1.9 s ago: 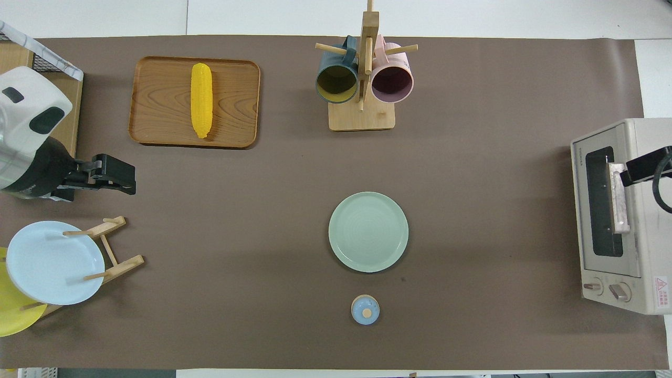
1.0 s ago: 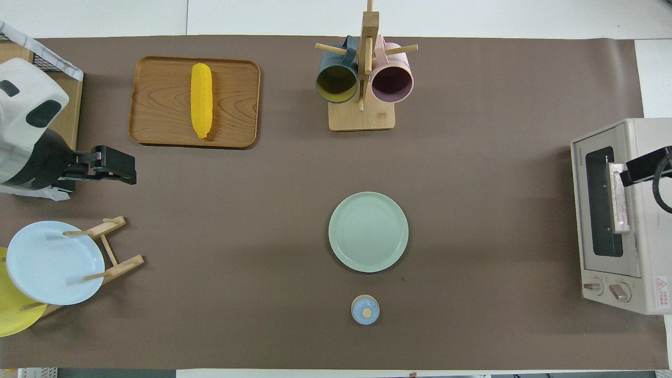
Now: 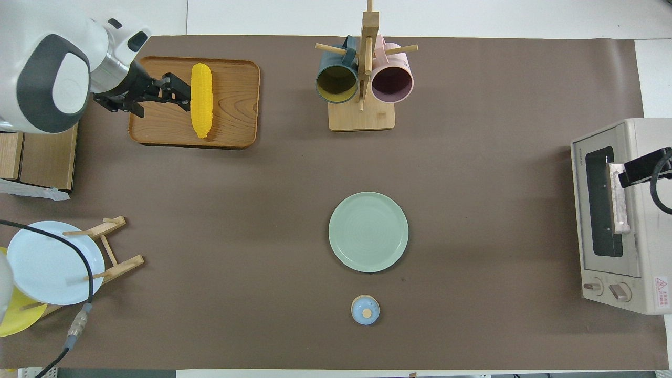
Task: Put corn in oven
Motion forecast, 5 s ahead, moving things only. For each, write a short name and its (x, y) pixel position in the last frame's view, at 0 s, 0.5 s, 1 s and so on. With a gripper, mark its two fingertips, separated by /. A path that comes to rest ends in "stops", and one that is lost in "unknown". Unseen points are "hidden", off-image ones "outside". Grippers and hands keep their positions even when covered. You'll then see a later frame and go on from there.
yellow corn cob: (202, 100) (202, 100) (202, 100) (200, 97) (208, 106) (255, 160) (316, 206) (360, 232) (374, 240) (373, 237) (373, 232)
robot's left gripper: (203, 94)/(166, 100) (215, 88)/(180, 91) (218, 91)/(183, 92) (216, 94)/(197, 94) (209, 85)/(187, 87) (274, 156)/(251, 159) (350, 204)/(327, 208) (385, 230)/(364, 231) (384, 228)/(363, 230) (390, 225)/(353, 229) (344, 190)/(303, 196)
robot's right gripper: outside/(627, 180) outside/(627, 180) outside/(626, 180) outside/(626, 180) outside/(626, 180) outside/(626, 180) outside/(626, 180) (656, 168)/(629, 173) (625, 192)/(624, 192) (627, 204)/(626, 204) (621, 205)/(621, 205)

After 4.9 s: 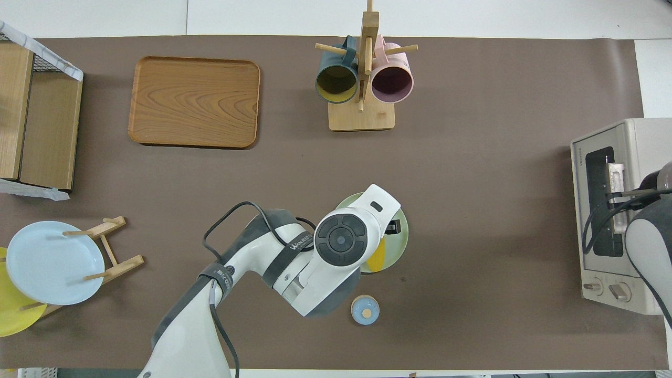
yellow corn cob: (373, 232) (373, 232) (373, 232) (373, 232) (373, 232) (373, 232) (373, 232) (373, 232) (373, 232) (375, 230) (430, 206)
light green plate: (369, 232) (369, 232) (369, 232) (369, 232) (369, 232) (369, 232) (369, 232) (369, 232) (369, 232) (371, 231) (419, 206)
oven door with glass window: (606, 200) (589, 200) (554, 203) (547, 205) stops
robot's left gripper: (356, 198)/(316, 204) (255, 147)/(210, 154) (175, 145)/(126, 152) (141, 153)/(90, 162) (138, 173)/(83, 180) (137, 183)/(79, 188) stops
robot's right gripper: (624, 205)/(623, 205) (574, 205)/(574, 205) (518, 203)/(517, 203) (507, 205)/(507, 205) (468, 198)/(468, 198) (403, 193)/(387, 192) (334, 216)/(315, 213) (340, 216)/(321, 213) (338, 220)/(330, 219) (339, 225)/(337, 224) (391, 197)/(390, 197)

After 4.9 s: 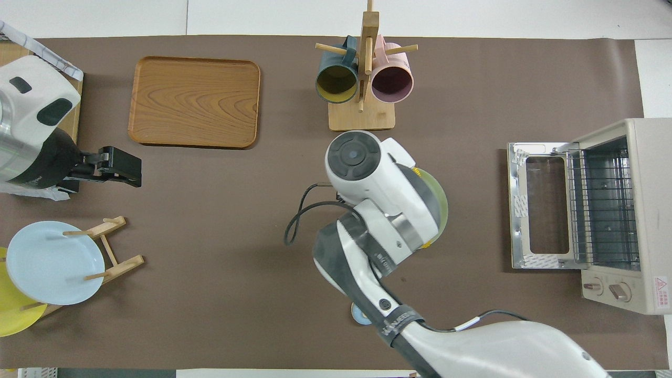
yellow corn cob: (418, 208) (509, 198) (596, 207) hidden hidden hidden hidden (608, 209) stops
light green plate: (406, 208) (494, 197) hidden hidden hidden hidden hidden (606, 212) stops
robot's right gripper: (377, 203)/(376, 203) (466, 202)/(464, 202) (541, 204)/(540, 204) (565, 206)/(563, 206) (567, 215)/(565, 215) (574, 214)/(558, 215) (546, 202)/(539, 202) (492, 200)/(492, 200) (496, 208)/(496, 208) (506, 211)/(505, 211) (514, 209)/(513, 209)

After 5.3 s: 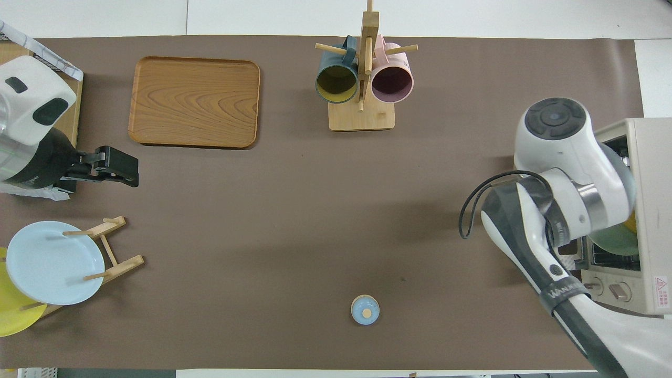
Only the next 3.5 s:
light green plate: (620, 212) hidden (639, 211) stops
oven door with glass window: (568, 201) (603, 200) stops
robot's right gripper: (556, 198)/(555, 198) (623, 196)/(618, 197) (650, 187)/(643, 188) (651, 179)/(641, 180) (665, 184)/(611, 185) (664, 187)/(602, 189) outside/(612, 187) outside/(616, 186)

